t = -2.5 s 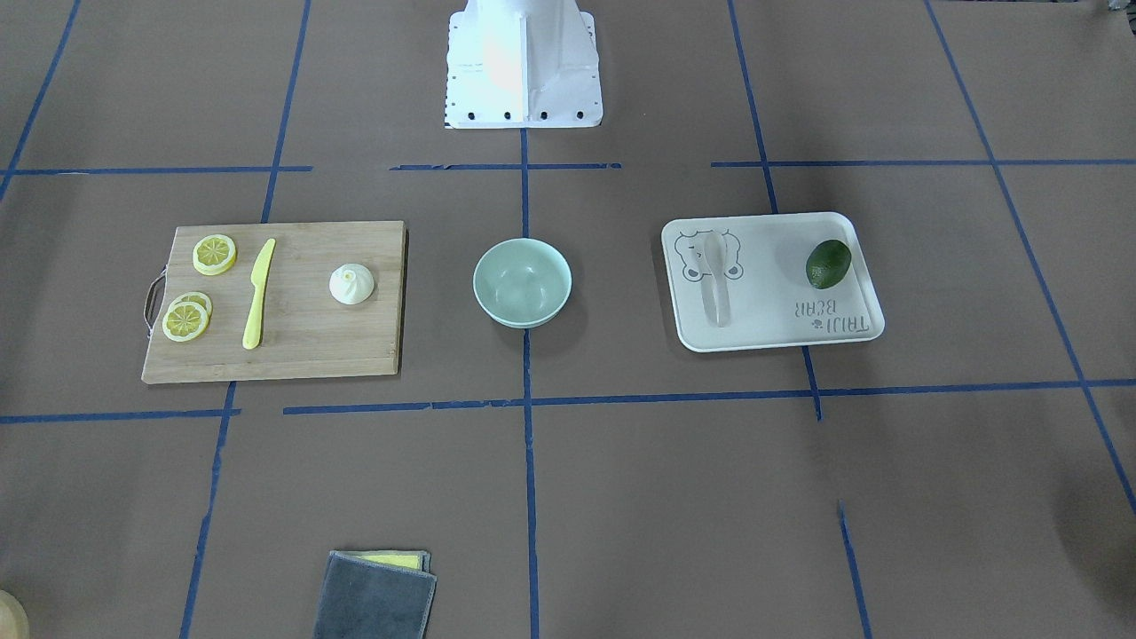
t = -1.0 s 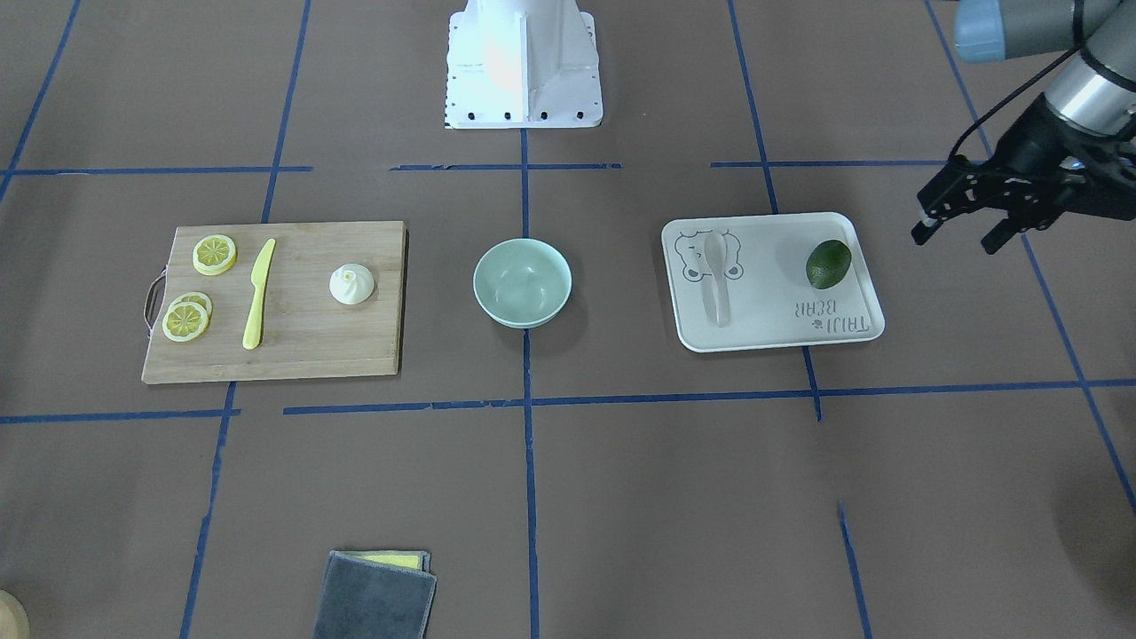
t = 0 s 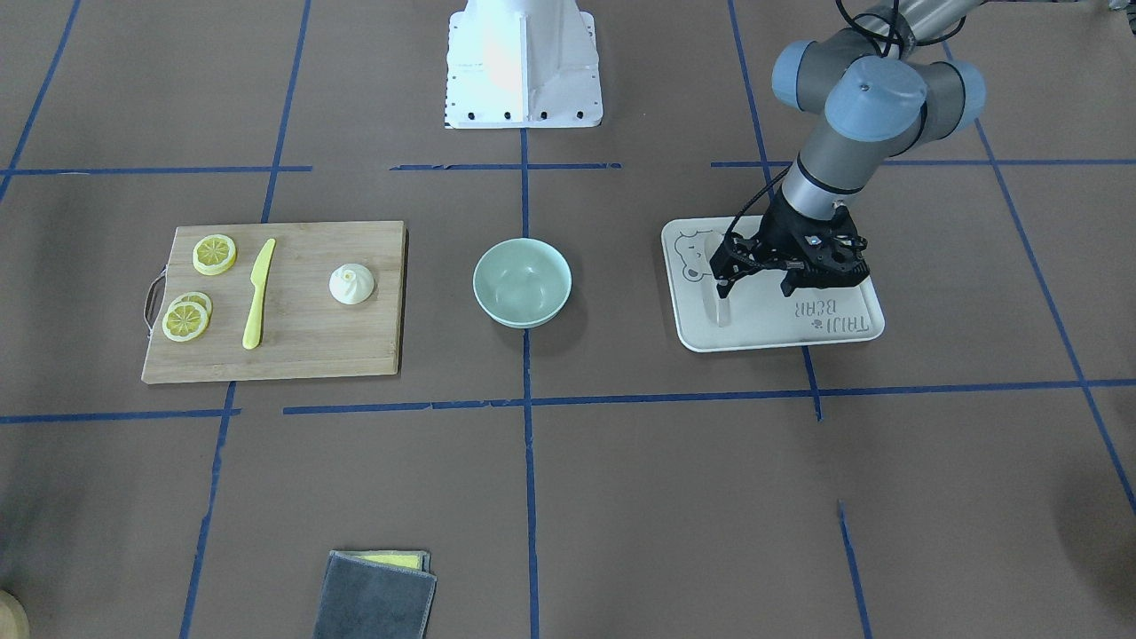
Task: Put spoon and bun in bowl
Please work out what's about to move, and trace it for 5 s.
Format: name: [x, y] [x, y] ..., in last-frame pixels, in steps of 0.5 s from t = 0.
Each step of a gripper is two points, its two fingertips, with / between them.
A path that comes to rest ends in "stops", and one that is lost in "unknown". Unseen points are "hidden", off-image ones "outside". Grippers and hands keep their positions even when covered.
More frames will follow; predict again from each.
white spoon: [715, 277] [715, 277] [715, 277] [715, 277] [715, 277] [715, 277] [715, 277] [676, 276] [634, 276] [591, 277] [546, 284]
robot's left gripper: [782, 294]/[723, 295] [757, 298]/[701, 299] [753, 302]/[701, 303] [745, 299]/[699, 300] [741, 298]/[700, 299] [723, 297]/[709, 298] [719, 294]/[709, 294] [723, 283]/[712, 284] [661, 284]/[649, 284] [602, 297]/[591, 297] [557, 305]/[547, 306]
robot's right gripper: outside [59, 314]/outside [133, 301]/[62, 308] [159, 298]/[88, 304] [163, 298]/[92, 304] [165, 297]/[95, 304] [167, 295]/[97, 302] [209, 295]/[139, 302] [322, 291]/[254, 297] [373, 283]/[309, 289] [375, 281]/[315, 286]

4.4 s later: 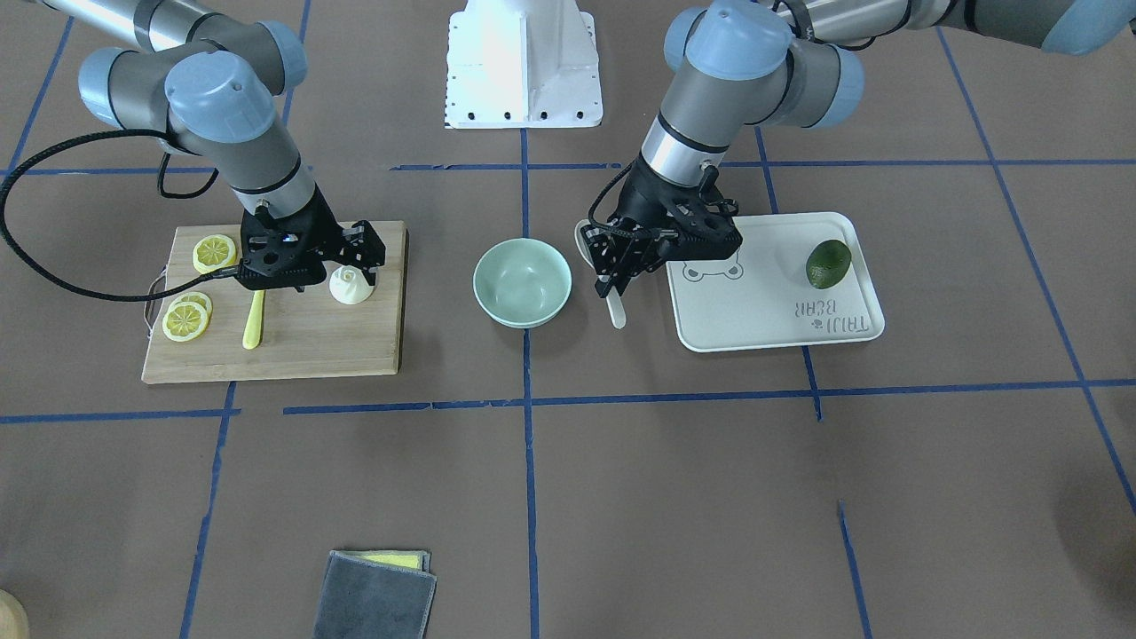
white spoon: [600, 275] [552, 283] [543, 288] [539, 293] [536, 297] [535, 301] stops
round white bun: [351, 284] [351, 284] [350, 285] [349, 285] [349, 285] [359, 282] [369, 278] [428, 269] [510, 257] [526, 262] [512, 282]
robot's left gripper: [613, 295]/[602, 295] [564, 301]/[553, 302] [549, 315]/[538, 316] [550, 318]/[540, 319] [546, 312]/[536, 313] [549, 307]/[528, 308] [582, 308]/[524, 311] [671, 311]/[605, 312] [808, 326]/[730, 322] [959, 349]/[867, 342] [1121, 347]/[1012, 337]
robot's right gripper: [370, 284]/[305, 289] [376, 281]/[314, 286] [373, 281]/[317, 286] [353, 286]/[338, 287] [350, 286]/[339, 287] [345, 283]/[338, 283] [361, 277]/[354, 278] [423, 262]/[416, 263] [510, 256]/[503, 258] [535, 260]/[520, 262] [561, 250]/[505, 260]

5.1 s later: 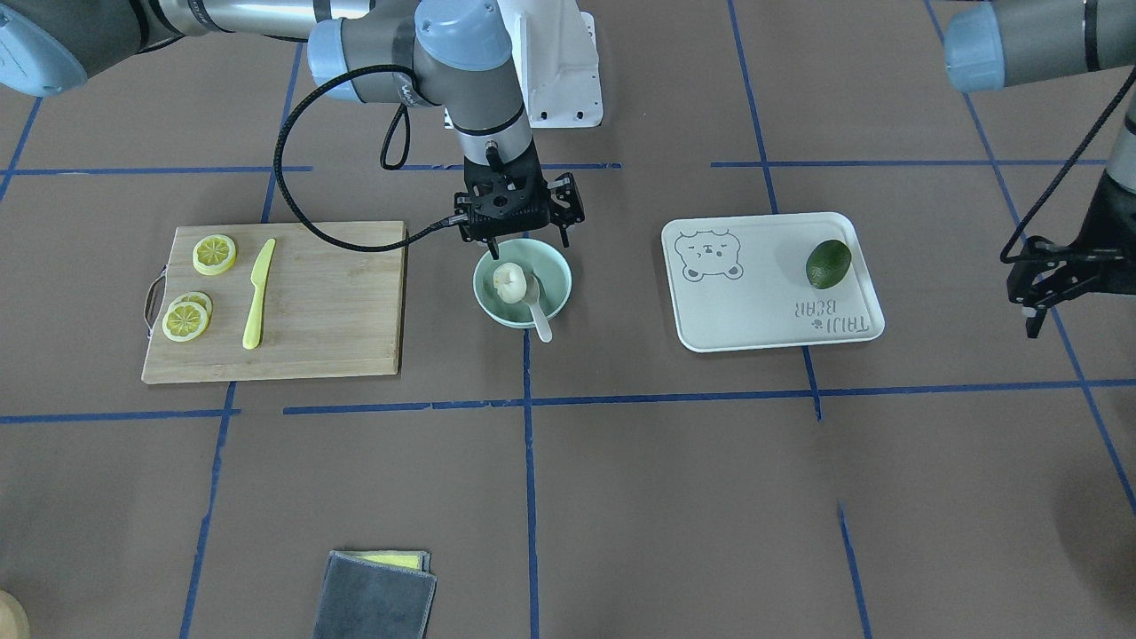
robot's left gripper: outside/[1039, 333] outside outside outside outside outside stops
robot's right gripper: [563, 249]/[502, 259] [553, 257]/[487, 267] [457, 254]/[380, 261] [204, 281]/[108, 296] outside outside outside outside outside stops

